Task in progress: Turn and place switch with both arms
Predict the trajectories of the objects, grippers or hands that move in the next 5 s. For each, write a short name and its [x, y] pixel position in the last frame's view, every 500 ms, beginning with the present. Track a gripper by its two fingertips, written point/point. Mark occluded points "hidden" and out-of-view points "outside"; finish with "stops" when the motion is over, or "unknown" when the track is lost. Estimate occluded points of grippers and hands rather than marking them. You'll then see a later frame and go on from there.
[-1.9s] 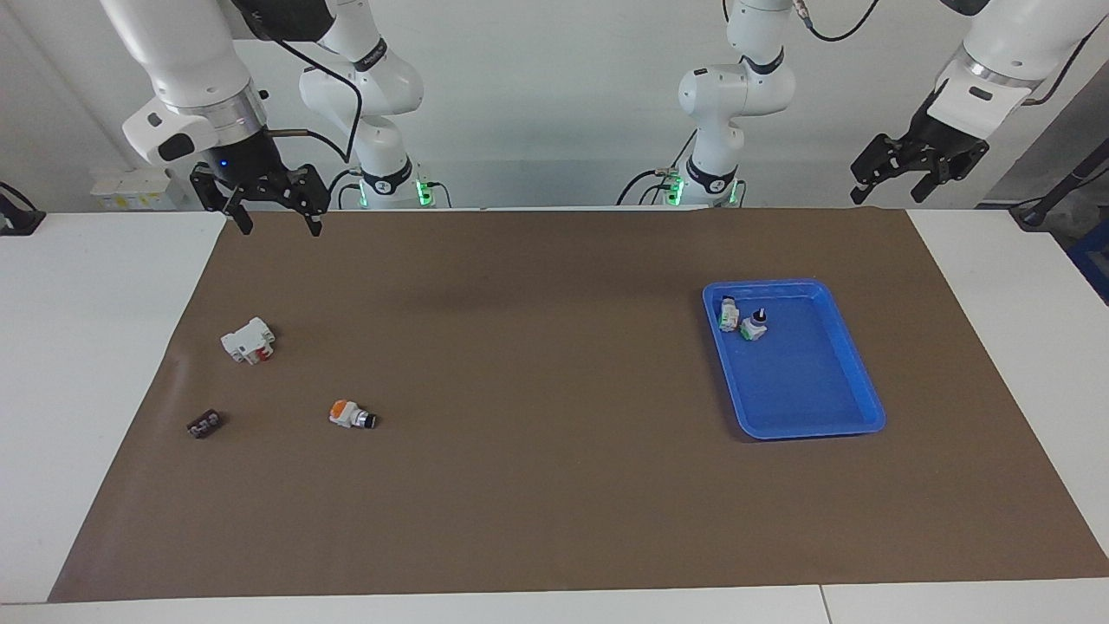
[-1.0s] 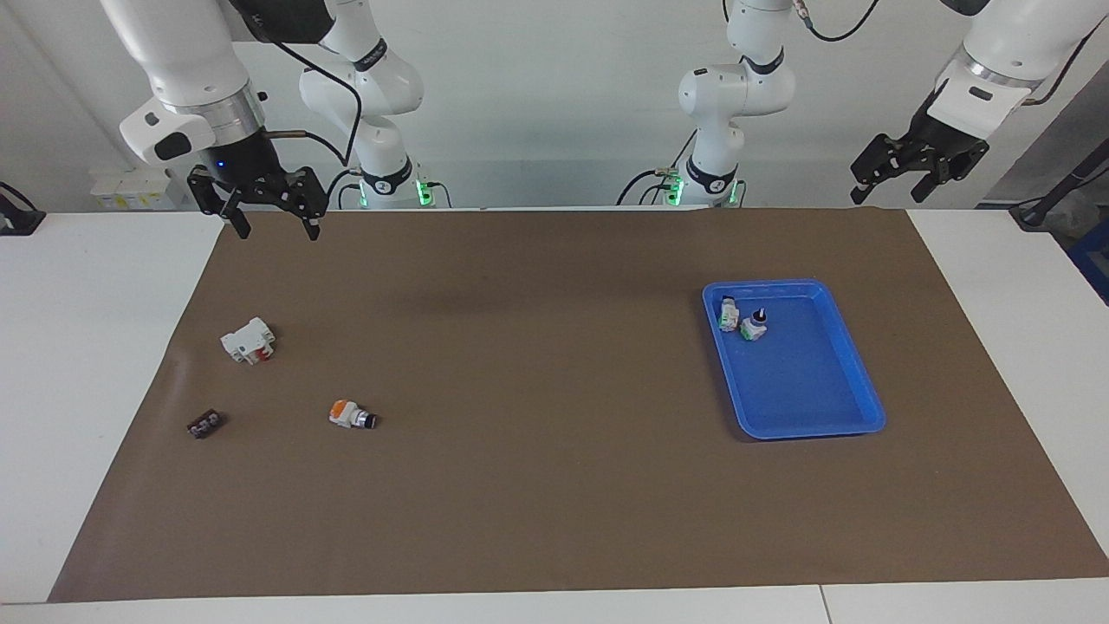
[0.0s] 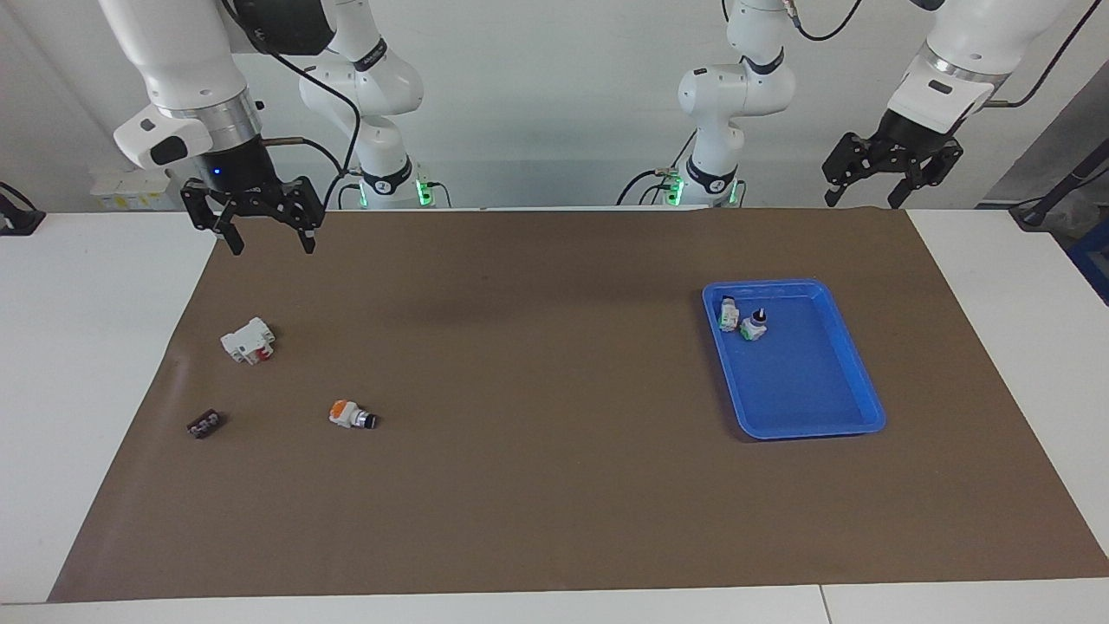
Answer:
white and orange switch with black knob: [352, 414] [352, 414] [352, 414] [352, 414] [352, 414] [383, 397] [480, 346] [574, 274] [628, 229] [642, 220] [646, 218]
robot's left gripper: [833, 203]/[893, 204] [832, 201]/[891, 202] [828, 199]/[890, 201] [818, 199]/[880, 201] [813, 198]/[874, 200] [812, 199]/[873, 202] [781, 190]/[835, 203] [739, 197]/[782, 220] [713, 202]/[739, 226] [672, 202]/[690, 218] [662, 207]/[678, 218]
robot's right gripper: [241, 252]/[308, 251] [271, 329]/[335, 314] [307, 417]/[359, 386] [332, 439]/[365, 403] [342, 432]/[362, 408] [345, 421]/[359, 403] [482, 360]/[489, 339] [579, 293]/[581, 273] [620, 249]/[622, 231] [635, 241]/[637, 223] [639, 239]/[642, 221]

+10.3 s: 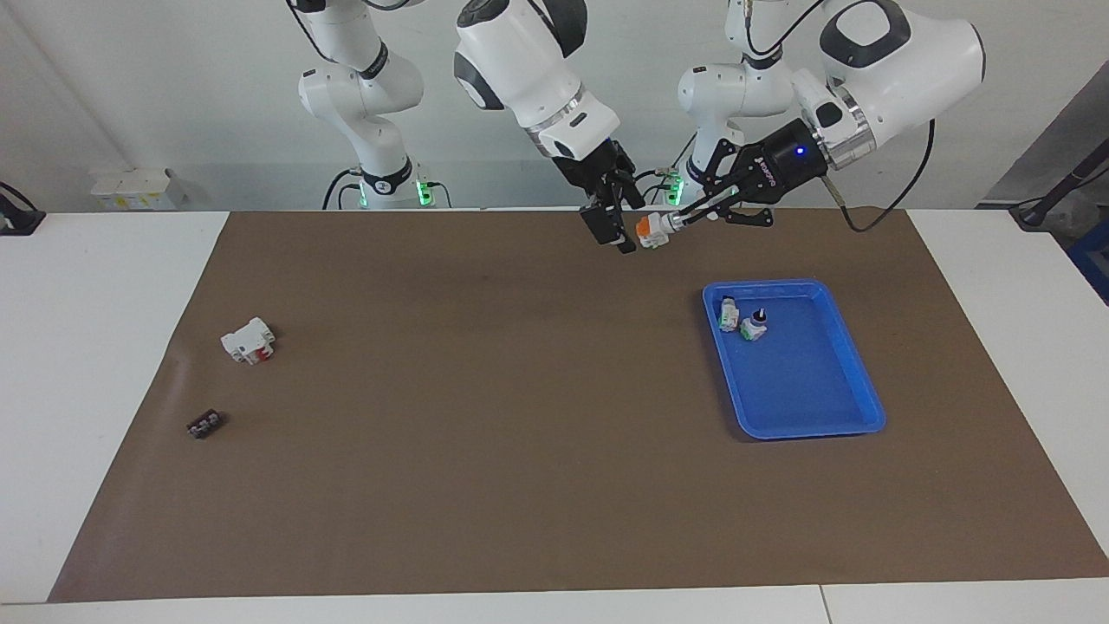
white and orange switch with black knob: [657, 229] [687, 258] [731, 288] [762, 325] [753, 344] stops
robot's left gripper: [684, 216]/[688, 222] [706, 243]/[710, 247] [749, 274]/[754, 277] [776, 312]/[781, 315] [768, 336]/[772, 338] [756, 330]/[768, 337] [748, 311]/[797, 331] [772, 242]/[827, 252] [823, 212]/[887, 217] [835, 219]/[900, 223] [837, 225]/[904, 226]
robot's right gripper: [632, 250]/[641, 211] [550, 295]/[576, 251] [411, 322]/[467, 288] [297, 253]/[366, 241] [216, 239]/[282, 236] [204, 241]/[269, 239] [210, 242]/[275, 240] [212, 241]/[277, 239] [210, 233]/[276, 230] stops

